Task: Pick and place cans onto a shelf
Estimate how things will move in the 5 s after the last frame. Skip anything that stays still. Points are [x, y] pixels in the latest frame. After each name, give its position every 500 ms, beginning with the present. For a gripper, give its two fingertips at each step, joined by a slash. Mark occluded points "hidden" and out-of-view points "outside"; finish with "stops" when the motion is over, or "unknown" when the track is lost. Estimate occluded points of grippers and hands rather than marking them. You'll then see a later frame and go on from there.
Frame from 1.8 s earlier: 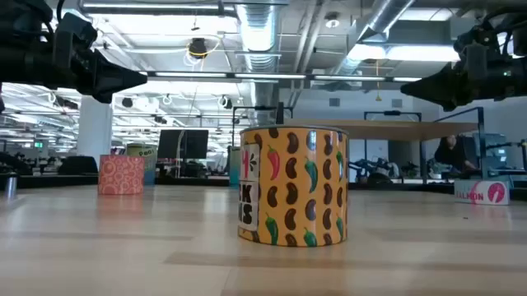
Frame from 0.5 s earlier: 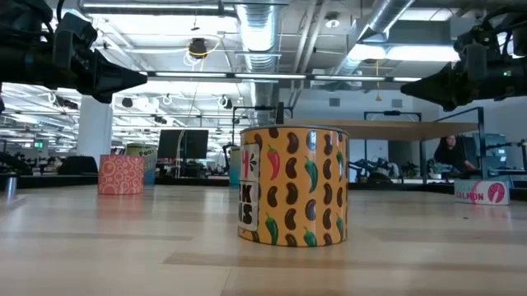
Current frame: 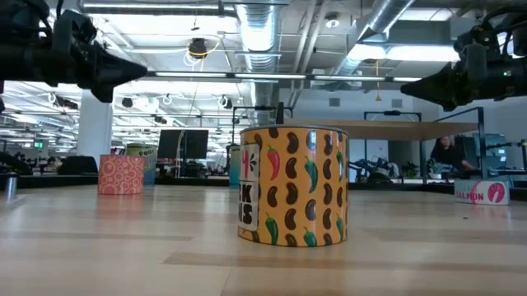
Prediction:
yellow and teal can: hidden hidden hidden hidden hidden hidden hidden [319, 150] [323, 157] [326, 165] [328, 169]
robot's left gripper: [145, 70]/[145, 70] [155, 53]/[155, 53] [197, 62]/[197, 62] [243, 69]/[241, 69] [276, 112]/[270, 116] [274, 135]/[273, 136] [286, 121]/[286, 121] [325, 108]/[325, 108] [333, 125]/[333, 125] [339, 109]/[339, 109] [288, 69]/[288, 69]
robot's right gripper: [402, 92]/[402, 92] [402, 92]/[402, 92] [402, 92]/[402, 92] [402, 92]/[402, 92] [402, 92]/[402, 92] [402, 91]/[402, 92] [402, 91]/[402, 92] [402, 92]/[402, 93] [401, 94]/[401, 94] [401, 80]/[401, 80] [394, 60]/[394, 60]

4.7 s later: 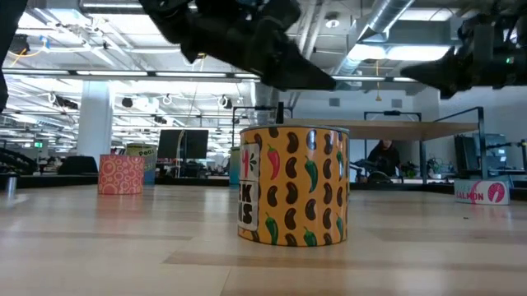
yellow and teal can: [328, 169] [328, 169] [328, 169] [328, 169] hidden [346, 89] [386, 93] [409, 105] [405, 109] stops
robot's left gripper: [330, 82]/[330, 82] [258, 63]/[258, 62] [226, 91]/[226, 91] [225, 98]/[225, 98] stops
robot's right gripper: [402, 68]/[402, 68] [381, 61]/[381, 61] [348, 79]/[346, 81] [338, 130]/[332, 127] [327, 139]/[327, 139] [339, 66]/[339, 66] [387, 69]/[387, 68] [403, 92]/[404, 92] [395, 96]/[395, 96] [393, 96]/[396, 96] [391, 58]/[394, 58]

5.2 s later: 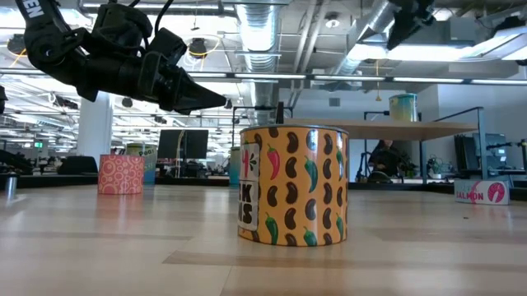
robot's left gripper: [225, 102]/[225, 102] [224, 103]/[224, 103] [224, 105]/[224, 105] [238, 107]/[238, 107] [240, 114]/[240, 114] [238, 117]/[238, 117] [238, 119]/[238, 119] [237, 120]/[237, 120] [229, 124]/[229, 124] [169, 144]/[169, 144] [126, 151]/[125, 152]
robot's right gripper: [387, 47]/[387, 47] [363, 41]/[363, 41] [375, 35]/[375, 35] [403, 32]/[403, 32] [420, 30]/[420, 30] [419, 34]/[419, 34] [411, 47]/[411, 47] [418, 44]/[418, 44] [418, 52]/[418, 52] stops

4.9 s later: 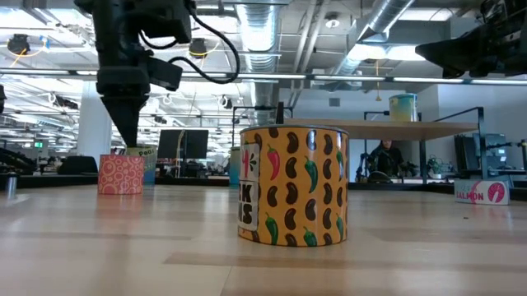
pink patterned can: [121, 174] [156, 158] [192, 141] [263, 119] [335, 96] [347, 103] [341, 107] stops
robot's left gripper: [129, 147]/[128, 148] [129, 164]/[129, 165] [196, 115]/[196, 115] [294, 50]/[294, 50] [345, 76]/[345, 76] [347, 91]/[347, 91] [342, 95]/[342, 95] [339, 87]/[340, 87] [343, 83]/[343, 83] [317, 53]/[317, 53] [257, 58]/[257, 58]
robot's right gripper: [418, 49]/[418, 49] [418, 49]/[418, 49] [418, 49]/[418, 49] [418, 48]/[418, 48] [418, 48]/[418, 48] [418, 47]/[418, 47] [418, 46]/[418, 46] [418, 46]/[418, 46] [415, 50]/[415, 50] [412, 53]/[412, 53] [393, 51]/[393, 51]

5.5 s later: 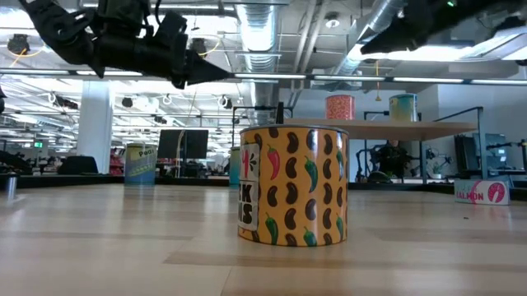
pink patterned can: [340, 108] [340, 108] [341, 108] [350, 107] [365, 110] [370, 115] stops
robot's left gripper: [227, 76]/[227, 76] [222, 93]/[222, 93] [221, 96]/[221, 96] [220, 101]/[220, 101] [220, 101]/[220, 101] [220, 101]/[220, 101] [220, 101]/[220, 101] [223, 92]/[223, 92] [224, 91]/[224, 91] [222, 103]/[222, 103] [211, 113]/[211, 113]
robot's right gripper: [360, 51]/[361, 52] [339, 72]/[341, 71] [340, 101]/[341, 100] [341, 96]/[341, 96] [362, 103]/[363, 103] [359, 112]/[359, 112] [358, 112]/[362, 112] [350, 67]/[351, 67] [335, 51]/[335, 52] [361, 47]/[361, 47] [375, 34]/[375, 34]

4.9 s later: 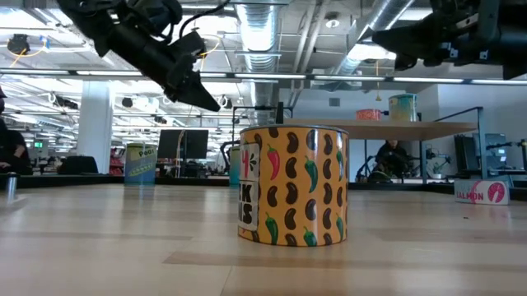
green and blue can with black lettering: [141, 164] [141, 164] [141, 164] [141, 164] [142, 164] [152, 159] [201, 134] [255, 133] [298, 155] hidden hidden
robot's left gripper: [217, 110]/[217, 110] [175, 121]/[178, 122] [145, 131]/[148, 134] [137, 134]/[139, 138] [143, 150]/[143, 153] [149, 141]/[149, 141] [194, 112]/[194, 112] [254, 89]/[254, 89] [300, 119]/[300, 119] [304, 124]/[304, 124] [281, 78]/[281, 78]
robot's right gripper: [374, 36]/[374, 36] [375, 38]/[375, 38] [392, 32]/[392, 33] [398, 23]/[398, 23] [398, 22]/[397, 22] [398, 20]/[397, 21] [398, 18]/[397, 18] [397, 17]/[397, 17] [397, 20]/[396, 20] [397, 20]/[396, 21] [396, 26]/[396, 26]

